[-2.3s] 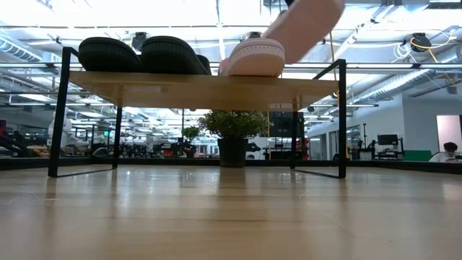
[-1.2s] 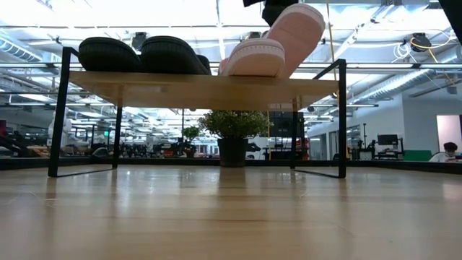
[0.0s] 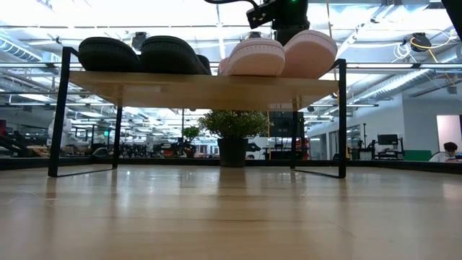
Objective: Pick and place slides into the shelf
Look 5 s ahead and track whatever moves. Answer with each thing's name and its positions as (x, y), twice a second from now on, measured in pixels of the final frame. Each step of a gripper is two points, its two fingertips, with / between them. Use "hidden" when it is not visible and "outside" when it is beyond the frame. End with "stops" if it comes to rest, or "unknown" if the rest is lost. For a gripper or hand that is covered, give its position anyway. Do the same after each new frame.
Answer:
pink slide sandal: (302, 58) (302, 56) (301, 54) (300, 52) (299, 48) (297, 45) (295, 39) (296, 16) (291, 18) (292, 24) hidden
pink slide sandal: (252, 59) (250, 57) (247, 55) (245, 54) stops
right gripper: (287, 61)/(297, 62) (287, 60)/(297, 61) (287, 59)/(297, 60) (286, 56)/(296, 57) (285, 53)/(295, 54) (284, 49)/(294, 50) (282, 40)/(292, 41) (283, 14)/(293, 16) (279, 16)/(289, 18) (279, 23)/(290, 25) outside

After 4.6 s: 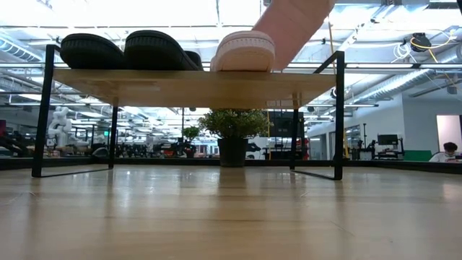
pink slide sandal: (292, 25) hidden hidden (353, 27) (379, 62) (350, 51) (321, 35) (303, 26) (295, 30) (294, 35) (296, 38)
right gripper: (280, 25)/(290, 26) outside outside outside (364, 59)/(374, 60) (335, 48)/(345, 49) (307, 32)/(317, 34) (290, 24)/(300, 25) (283, 30)/(293, 31) (281, 36)/(291, 37) (282, 38)/(292, 40)

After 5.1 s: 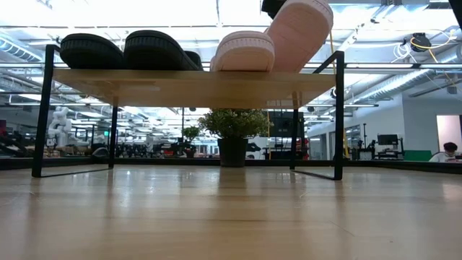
pink slide sandal: (296, 38) (299, 41) (302, 44) (304, 48) (304, 48) (304, 52) (304, 51) (307, 47) (308, 43) (306, 39) (305, 37)
pink slide sandal: (243, 53) (244, 53) (244, 53) (247, 54) (246, 54) (246, 54) (247, 54) (248, 51) (244, 47) (238, 43) (230, 42)
right gripper: (282, 39)/(292, 40) (284, 43)/(295, 44) (287, 47)/(297, 48) (289, 52)/(299, 53) (289, 53)/(300, 53) (290, 57)/(300, 58) (291, 56)/(301, 57) (293, 51)/(303, 52) (297, 45)/(307, 45) (302, 35)/(315, 36) (309, 22)/(332, 24)

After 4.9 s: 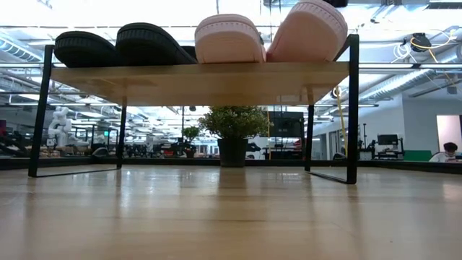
pink slide sandal: (305, 37) (305, 37) (305, 37) (305, 37) (305, 37) (305, 37) (305, 37) (307, 37) (314, 31) (317, 25) (312, 22)
left gripper: outside outside outside outside outside outside (293, 14)/(285, 5) (304, 24)/(296, 10) (320, 9)/(311, 2) outside outside

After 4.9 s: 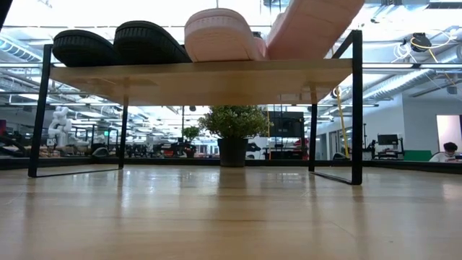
pink slide sandal: (313, 22) (307, 21) (318, 22) (313, 22) (308, 23) (317, 23) (326, 22) (323, 23) (321, 23) (320, 25) (327, 29)
pink slide sandal: (224, 38) (224, 38) (225, 38) (224, 38) (224, 40) (228, 40) (235, 36) (235, 38) (236, 40) (237, 42) (241, 43)
wooden shelf with black frame: (202, 93) (202, 93) (202, 93) (201, 93) (200, 94) (203, 94) (211, 92) stops

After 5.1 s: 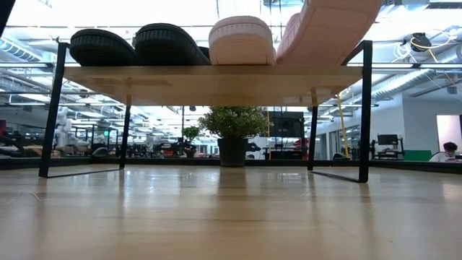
pink slide sandal: (328, 30) (334, 30) (324, 30) (319, 33) (303, 36) (294, 38) (294, 43) (293, 50) (292, 52) (292, 54) (291, 57)
pink slide sandal: (242, 43) (251, 46) (250, 47) (254, 52) (242, 55) (234, 58) (232, 58) (229, 60) stops
wooden shelf with black frame: (212, 96) (216, 97) (216, 97) (212, 99) (208, 100) (196, 100) (193, 101) (189, 102) stops
left gripper: outside outside outside outside outside outside (294, 22)/(287, 21) (292, 33)/(285, 31) (292, 39)/(284, 38) (292, 42)/(281, 43) (295, 40)/(280, 42)

